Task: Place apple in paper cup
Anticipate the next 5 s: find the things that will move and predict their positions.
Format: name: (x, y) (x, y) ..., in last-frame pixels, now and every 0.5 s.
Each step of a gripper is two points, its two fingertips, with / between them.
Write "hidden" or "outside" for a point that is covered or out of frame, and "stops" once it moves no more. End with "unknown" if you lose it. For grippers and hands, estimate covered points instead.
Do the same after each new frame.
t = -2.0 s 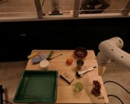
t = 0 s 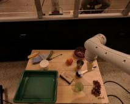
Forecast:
robot's right gripper: (89, 71)/(85, 57) (84, 70)/(81, 56) (82, 68)/(78, 55) (80, 67)/(76, 54) (80, 65)/(75, 53) (78, 64)/(73, 52) (77, 63)/(71, 51) (76, 62)/(69, 51) (75, 62)/(68, 51) (74, 63)/(67, 52) (72, 65)/(66, 54)

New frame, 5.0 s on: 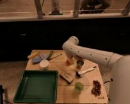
red apple: (69, 61) (69, 61) (69, 61) (69, 61) (70, 62) (70, 61) (70, 61) (69, 60) (68, 59) (66, 58) (65, 56)
robot's right gripper: (72, 65)/(66, 54) (72, 66)/(67, 55) (73, 67)/(68, 56) (73, 67)/(68, 57) (72, 67)/(68, 59) (70, 64)/(70, 62) (70, 61)/(70, 60) (69, 58)/(69, 57) (68, 56)/(67, 55) (66, 54)/(66, 54) (64, 53)/(64, 52)

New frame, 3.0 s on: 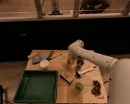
red apple: (70, 61) (69, 60) (68, 59) (66, 58) (65, 56) (64, 55) (62, 54) (61, 53) (60, 52) (56, 52) (54, 53)
robot's right gripper: (70, 61)/(70, 60) (69, 58)/(69, 57) (68, 56)/(67, 55) (66, 54)/(66, 54) (64, 53)/(64, 52) (62, 52)/(62, 51) (61, 52)/(61, 51) (60, 51)/(60, 50) (59, 49)/(59, 49) (55, 51)/(55, 50) (54, 52)/(53, 51)

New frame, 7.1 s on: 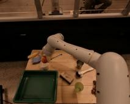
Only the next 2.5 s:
red apple: (45, 59) (43, 60) (44, 63) stops
robot's right gripper: (45, 61)/(39, 56) (47, 64)/(36, 55) (47, 64)/(36, 55) (47, 64)/(36, 55) (47, 63)/(37, 55) (50, 61)/(40, 52)

